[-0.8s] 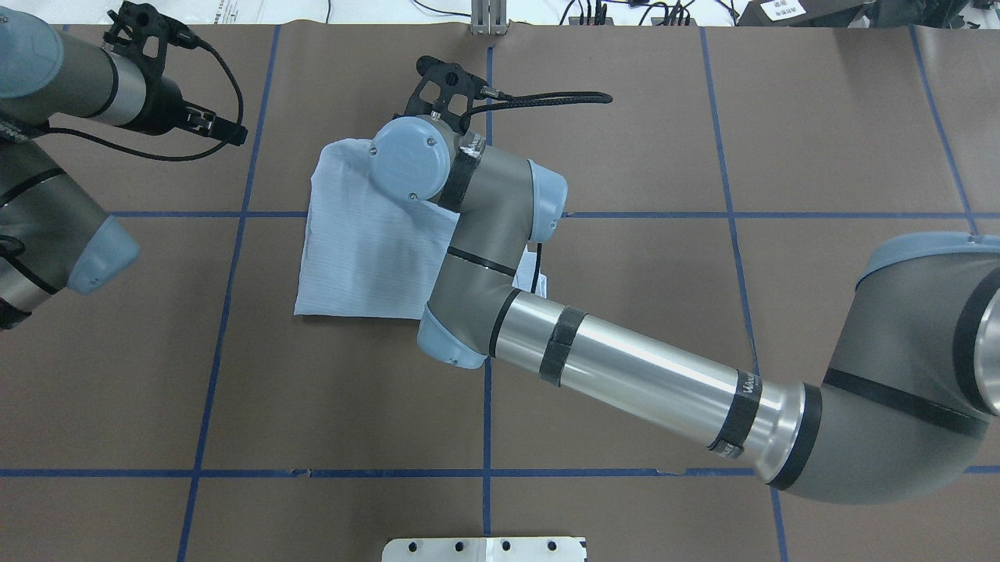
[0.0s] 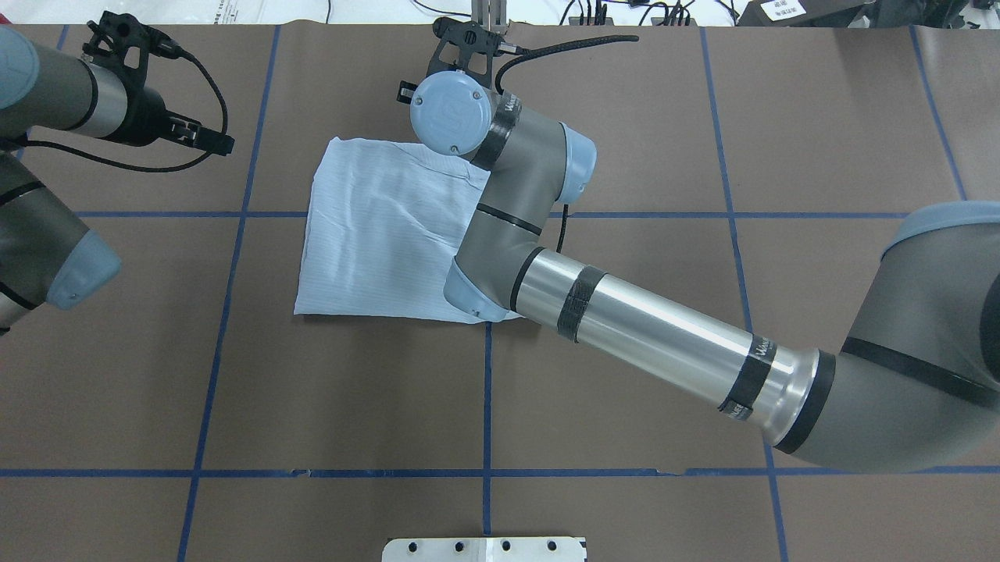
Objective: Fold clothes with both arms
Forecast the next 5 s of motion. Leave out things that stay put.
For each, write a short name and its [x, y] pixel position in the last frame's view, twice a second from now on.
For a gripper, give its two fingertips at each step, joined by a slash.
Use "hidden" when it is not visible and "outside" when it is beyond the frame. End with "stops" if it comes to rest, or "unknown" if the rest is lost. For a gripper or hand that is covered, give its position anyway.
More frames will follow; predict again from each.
robot's left gripper: [176, 124]/[230, 146] [163, 139]/[216, 162] [28, 125]/[84, 160] outside outside outside outside outside outside outside outside
robot's right gripper: [429, 97]/[472, 110] [477, 91]/[535, 107] [658, 78]/[724, 78] [902, 108]/[967, 93] outside outside stops

